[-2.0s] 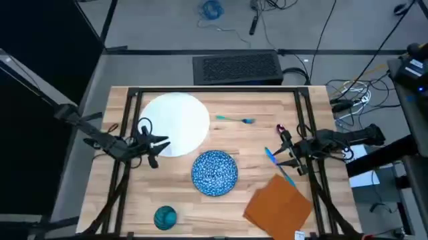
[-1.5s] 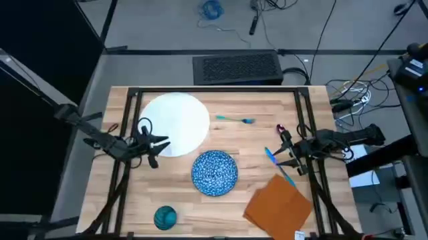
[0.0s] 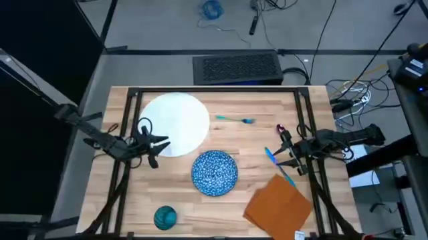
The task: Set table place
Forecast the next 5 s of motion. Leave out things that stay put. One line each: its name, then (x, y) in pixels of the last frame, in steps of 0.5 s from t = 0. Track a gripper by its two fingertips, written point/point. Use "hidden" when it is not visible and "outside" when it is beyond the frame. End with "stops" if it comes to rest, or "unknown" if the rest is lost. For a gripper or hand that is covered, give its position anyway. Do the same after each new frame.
left gripper: (171, 142)/(169, 137) (170, 141)/(168, 136) (157, 126)/(155, 121) (151, 105)/(148, 99) (162, 103)/(158, 99) (171, 104)/(167, 100) (173, 128)/(169, 124) (182, 139)/(178, 134) (188, 147)/(184, 141) (182, 144)/(178, 139) (176, 146)/(173, 140)
right gripper: (276, 165)/(273, 155) (276, 164)/(273, 155) (292, 155)/(288, 145) (284, 130)/(282, 121) (259, 127)/(260, 120) (235, 125)/(239, 118) (221, 131)/(224, 124) (222, 128)/(225, 121) (223, 126)/(226, 119) stops

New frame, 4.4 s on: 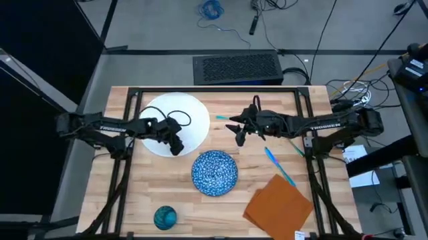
white round placemat: (174, 125) (174, 125) (174, 125) (174, 126) (174, 127) (173, 131) (172, 144) (171, 154) (171, 160) (173, 164) (180, 160)
blue patterned plate: (215, 173) (215, 173) (215, 173) (215, 173) (215, 173) (215, 173) (216, 174) (218, 175) (222, 176) (226, 176) (233, 174)
left gripper: (183, 143)/(179, 139) (178, 145)/(175, 139) (167, 153)/(167, 144) (169, 153)/(168, 147) (170, 153)/(170, 150) (171, 157)/(171, 155) (171, 170)/(171, 168) (174, 179)/(175, 177) (182, 183)/(183, 181) (191, 185)/(192, 183) (199, 179)/(200, 177)
right gripper: (225, 125)/(228, 119) (225, 125)/(228, 119) (225, 125)/(228, 119) (225, 126)/(228, 119) (225, 127)/(228, 120) (225, 127)/(227, 120) (224, 132)/(227, 125) (225, 136)/(227, 128) (226, 138)/(228, 131) stops

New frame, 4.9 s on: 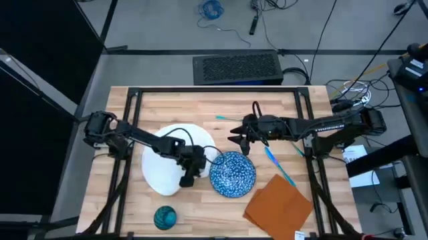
white round placemat: (179, 159) (181, 166) (180, 166) (179, 166) (179, 169) (179, 169) (179, 169) (179, 169) (180, 171) stops
left gripper: (199, 177)/(199, 175) (201, 187)/(201, 185) (198, 187)/(199, 184) (195, 189)/(198, 184) (191, 187)/(194, 180) (181, 181)/(184, 175) (176, 181)/(179, 179) (179, 182)/(181, 180) (183, 185)/(184, 183) (188, 187)/(190, 184) (199, 174)/(203, 171)
right gripper: (227, 138)/(229, 131) (227, 137)/(229, 131) (227, 137)/(229, 131) (227, 137)/(229, 131) (228, 137)/(230, 131) (228, 137)/(230, 131) (228, 137)/(230, 131) (228, 137)/(230, 131) (228, 137)/(230, 131) (229, 137)/(231, 130) (236, 132)/(239, 125)

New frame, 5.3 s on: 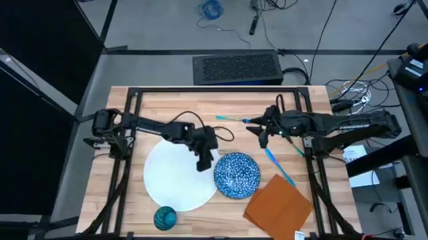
blue patterned plate: (237, 175) (237, 175) (237, 175) (237, 175) (237, 175) (237, 179) (224, 179) (205, 176) (196, 169) (185, 170) (180, 175)
left gripper: (207, 159)/(213, 156) (217, 153)/(223, 151) (218, 153)/(225, 150) (219, 155)/(226, 151) (221, 158)/(225, 156) (222, 162)/(224, 160) (213, 160)/(215, 159) (198, 156)/(200, 155) (188, 149)/(190, 149) (177, 151)/(179, 150) (170, 156)/(172, 155)
right gripper: (245, 127)/(249, 121) (250, 126)/(253, 119) (259, 124)/(262, 117) (261, 124)/(264, 117) stops

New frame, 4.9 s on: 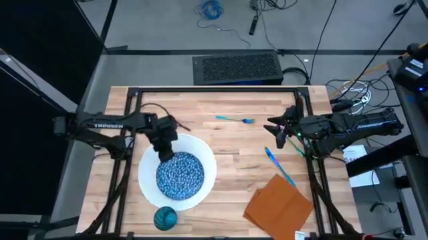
white round placemat: (177, 172) (179, 171) (179, 169) (179, 169) (179, 169) (179, 169) (179, 169) (179, 169) (189, 167) (203, 171) (211, 176)
blue patterned plate: (180, 175) (181, 173) (181, 171) (181, 171) (181, 171) (181, 171) (181, 171) (181, 171) (191, 171) (203, 175) (210, 181)
left gripper: (170, 157)/(172, 155) (171, 154)/(173, 153) (170, 154)/(175, 150) (177, 133)/(176, 128) (176, 128)/(176, 120) (175, 131)/(177, 123) stops
right gripper: (263, 126)/(267, 119) (262, 124)/(266, 117) (261, 124)/(265, 117) (256, 130)/(260, 123) (230, 147)/(233, 140) (215, 153)/(219, 149) (212, 157)/(215, 152) (212, 160)/(213, 157) (220, 165)/(221, 163) (232, 180)/(232, 178) (236, 192)/(236, 190)

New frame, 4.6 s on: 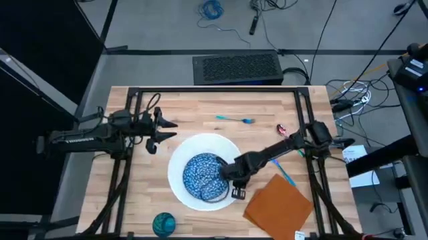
white round placemat: (206, 172) (212, 178) (217, 182) stops
blue patterned plate: (206, 177) (210, 182) (214, 186) stops
left gripper: (177, 133)/(178, 125) (177, 133)/(178, 125) (176, 134)/(177, 126) (173, 142)/(175, 135) (170, 151)/(172, 145) (166, 163)/(170, 157) (162, 186)/(166, 180) (157, 209)/(163, 203) (156, 220)/(163, 214) stops
right gripper: (234, 183)/(234, 181) (237, 194)/(237, 192) (240, 200)/(240, 197) (244, 184)/(245, 179) (248, 168)/(251, 162) (251, 156)/(255, 148) (250, 158)/(253, 150) (248, 160)/(251, 152) stops

